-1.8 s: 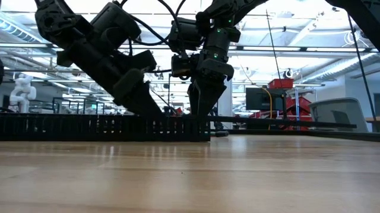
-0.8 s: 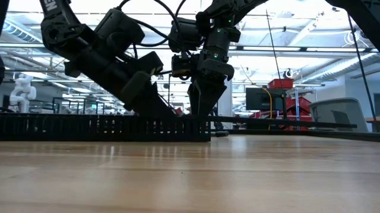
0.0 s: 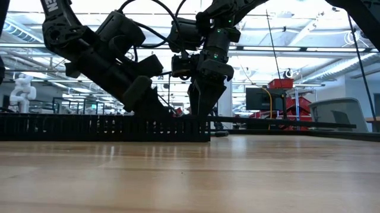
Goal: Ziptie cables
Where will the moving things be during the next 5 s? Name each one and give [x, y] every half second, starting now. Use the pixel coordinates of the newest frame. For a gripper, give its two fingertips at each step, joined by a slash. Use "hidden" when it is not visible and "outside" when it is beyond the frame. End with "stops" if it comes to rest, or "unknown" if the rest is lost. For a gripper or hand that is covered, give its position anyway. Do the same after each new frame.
black cable bundle: [238, 120] [236, 120] [236, 120] [234, 120] [232, 120] [229, 120] [231, 120] [231, 121] [230, 120] stops
robot's left gripper: [172, 124]/[176, 125] [176, 128]/[180, 128] [176, 126]/[180, 127] [176, 126]/[179, 126] [177, 125]/[180, 125] [177, 125]/[181, 125] [176, 125]/[182, 125] [176, 122]/[183, 123] [179, 115]/[184, 115] [167, 132]/[170, 132] [170, 128]/[173, 129]

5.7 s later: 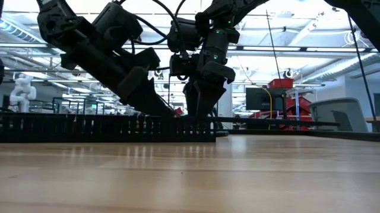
black cable bundle: [226, 120] [226, 120] [226, 120] [226, 120] [226, 120] [223, 120] [220, 120] stops
robot's left gripper: [168, 118]/[173, 118] [170, 121]/[175, 121] [169, 121]/[175, 121] [170, 123]/[175, 122] [171, 126]/[176, 125] [173, 125]/[177, 124] [174, 123]/[178, 122] [174, 124]/[178, 122] [174, 123]/[178, 122] [173, 123]/[177, 124] [177, 104]/[179, 103]
robot's right gripper: [198, 121]/[192, 123] [197, 121]/[192, 123] [197, 121]/[192, 123] [197, 121]/[192, 123] [197, 121]/[191, 123] [197, 121]/[191, 123] [193, 120]/[187, 122] [191, 120]/[185, 121] [191, 120]/[184, 121] [192, 120]/[185, 121] [195, 125]/[189, 125]

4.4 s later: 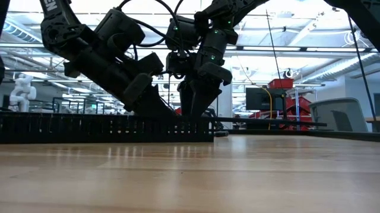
robot's left gripper: [173, 124]/[178, 123] [177, 106]/[180, 106] [164, 118]/[166, 116] [167, 115]/[171, 114] [167, 119]/[174, 116] [167, 123]/[173, 117] [170, 119]/[177, 113] [169, 121]/[176, 116] [169, 123]/[176, 119] stops

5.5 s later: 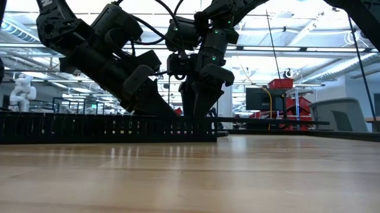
robot's left gripper: [169, 123]/[176, 120] [168, 130]/[174, 127] [170, 127]/[176, 124] [169, 128]/[175, 126] [170, 127]/[176, 125] [169, 128]/[174, 127] [159, 138]/[163, 138] [158, 134]/[162, 134] [165, 124]/[171, 123] [168, 122]/[174, 120] [165, 126]/[171, 125]
robot's right gripper: [194, 126]/[188, 126] [195, 126]/[188, 126] [194, 126]/[188, 126] [194, 126]/[188, 126] [191, 125]/[185, 125] [187, 124]/[181, 123] [188, 123]/[182, 123] [187, 123]/[182, 123] [184, 122]/[179, 122] [184, 125]/[179, 125] [184, 126]/[179, 125]

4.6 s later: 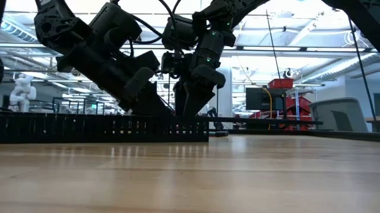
robot's left gripper: [167, 122]/[173, 121] [166, 125]/[171, 124] [159, 130]/[163, 131] [153, 125]/[156, 126] [154, 125]/[158, 126] [154, 125]/[158, 125] [155, 124]/[159, 125] [156, 124]/[158, 125] [156, 125]/[158, 126] [144, 132]/[144, 140] [144, 133]/[147, 138]
robot's right gripper: [184, 125]/[179, 125] [185, 126]/[179, 126] [185, 126]/[180, 126] [185, 126]/[180, 126] [184, 126]/[179, 126] [183, 126]/[178, 125] [179, 125]/[175, 124] [174, 123]/[170, 123] stops

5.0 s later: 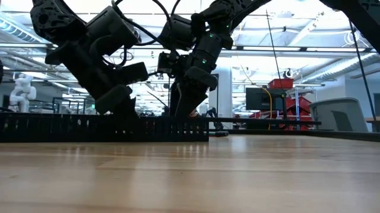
robot's left gripper: [144, 133]/[147, 138] [146, 132]/[148, 137] [147, 130]/[151, 135] [148, 129]/[153, 133] [148, 129]/[152, 133] [150, 128]/[154, 131] [144, 130]/[144, 132] [143, 125]/[143, 125] stops
robot's right gripper: [175, 123]/[172, 123] [171, 121]/[168, 121] [169, 121]/[167, 121] [170, 121]/[168, 121] [172, 127]/[169, 127] [173, 130]/[170, 129] [173, 130]/[170, 129] [173, 130]/[170, 129] [173, 130]/[170, 129] [173, 130]/[170, 129] [166, 127]/[164, 127]

